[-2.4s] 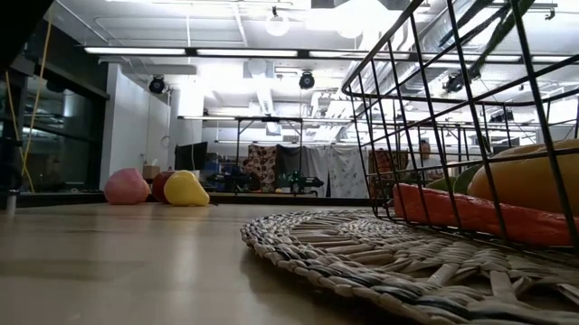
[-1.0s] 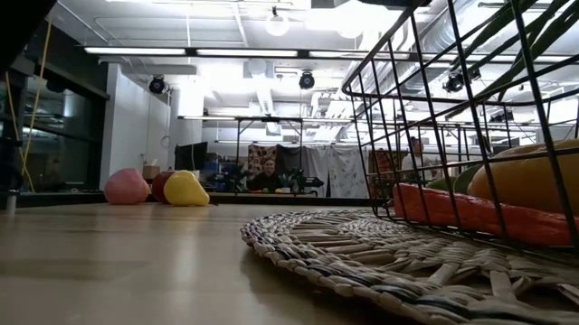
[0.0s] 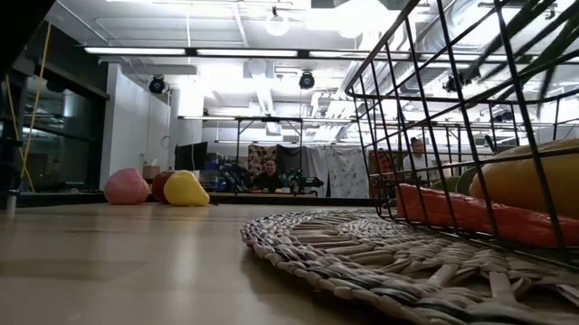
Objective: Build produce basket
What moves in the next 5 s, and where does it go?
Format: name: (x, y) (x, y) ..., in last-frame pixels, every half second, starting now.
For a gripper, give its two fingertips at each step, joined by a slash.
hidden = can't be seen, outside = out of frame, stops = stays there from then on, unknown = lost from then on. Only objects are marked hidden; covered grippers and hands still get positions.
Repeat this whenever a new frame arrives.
bunch of green beans: (529, 51) (524, 70) (520, 89) (516, 105) stops
black wire basket: (481, 132) (486, 135) (490, 138) stops
long red-orange carrot: (481, 216) (476, 214) (471, 213) stops
robot's left gripper: outside outside outside outside outside outside outside outside outside (150, 34)/outside (31, 80)/(62, 58)
robot's right gripper: outside outside outside outside outside outside outside/(450, 5) (410, 12)/(412, 26) (397, 8)/(402, 26) (394, 3)/(401, 26) (399, 10)/(405, 34)

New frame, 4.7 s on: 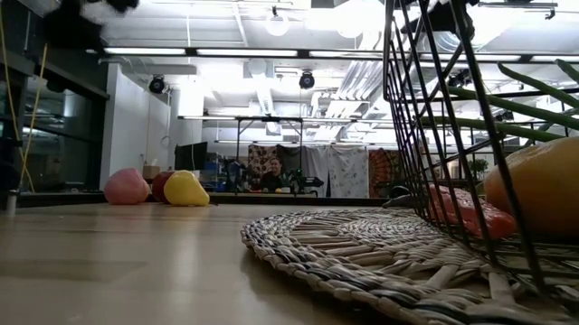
robot's left gripper: (107, 63)/(122, 24) outside outside outside outside outside outside (103, 77)/(114, 49) outside outside outside
robot's right gripper: (394, 8)/(401, 30) (399, 17)/(405, 40) (397, 22)/(403, 43) (398, 23)/(403, 43) (399, 25)/(404, 45) (400, 26)/(405, 46) (399, 28)/(405, 47) (394, 16)/(399, 37) outside/(386, 7) outside outside

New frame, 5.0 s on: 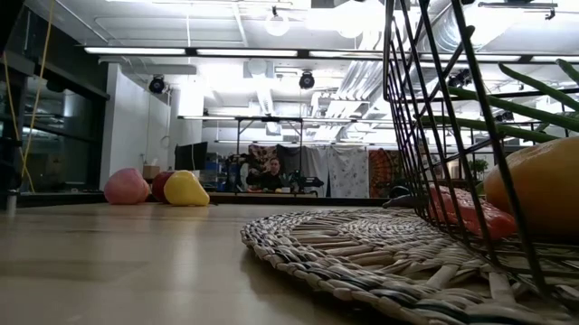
red-orange pear: hidden (554, 5) (547, 52) (536, 131) (534, 146) stops
robot's left gripper: outside outside outside outside outside (231, 2)/outside outside outside (205, 28)/outside (176, 131)/(200, 125) (173, 164)/(197, 162)
robot's right gripper: outside outside outside outside outside outside outside outside outside/(406, 12) stops

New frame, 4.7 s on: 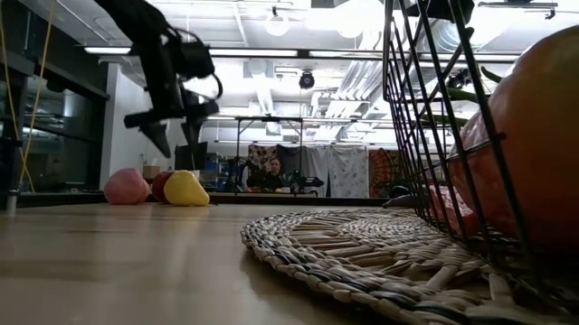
yellow pear: (185, 190) (185, 190) (185, 190) (184, 190) (185, 187) (201, 150) (246, 35) (254, 5) hidden (512, 17) (508, 33)
robot's left gripper: (169, 155)/(193, 153) (172, 166)/(197, 165) (170, 172)/(197, 171) (168, 172)/(196, 171) (167, 181)/(195, 181) (183, 154)/(198, 151) (235, 24)/(241, 7) outside outside (475, 32)/outside (474, 33)/outside
robot's right gripper: outside/(405, 12) outside/(405, 12) outside/(406, 13) outside/(406, 13) outside/(406, 13) outside/(406, 12) outside/(404, 15) outside outside outside outside

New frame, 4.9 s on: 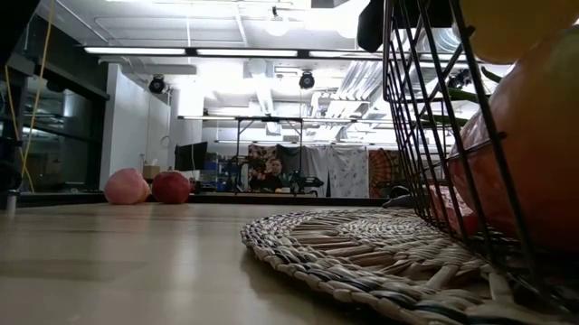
red-orange pear: (534, 146) (534, 157) stops
yellow pear: (514, 18) (484, 95) (478, 110) stops
robot's left gripper: (475, 32)/outside (452, 20)/outside outside outside outside outside outside (147, 114)/(173, 117) (134, 144)/(160, 153) (130, 151)/(159, 158) (130, 152)/(161, 158)
robot's right gripper: outside outside outside outside outside/(380, 10) outside/(378, 2) outside/(378, 0) outside/(378, 1) outside/(379, 4) stops

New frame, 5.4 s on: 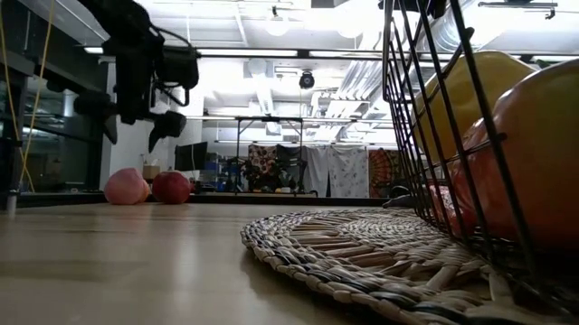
pink peach: (126, 187) (126, 187) (129, 187) (134, 185) (138, 179) (195, 106) hidden hidden hidden hidden (492, 5)
robot's left gripper: (115, 141)/(148, 149) (114, 165)/(149, 166) (115, 177)/(149, 179) (115, 179)/(147, 183) (125, 177)/(150, 180) (178, 119)/(198, 106) outside outside outside outside (467, 8)/outside
robot's right gripper: outside/(379, 5) outside/(379, 5) outside/(379, 5) outside/(380, 6) outside/(380, 8) outside/(380, 7) outside/(377, 4) outside outside outside outside

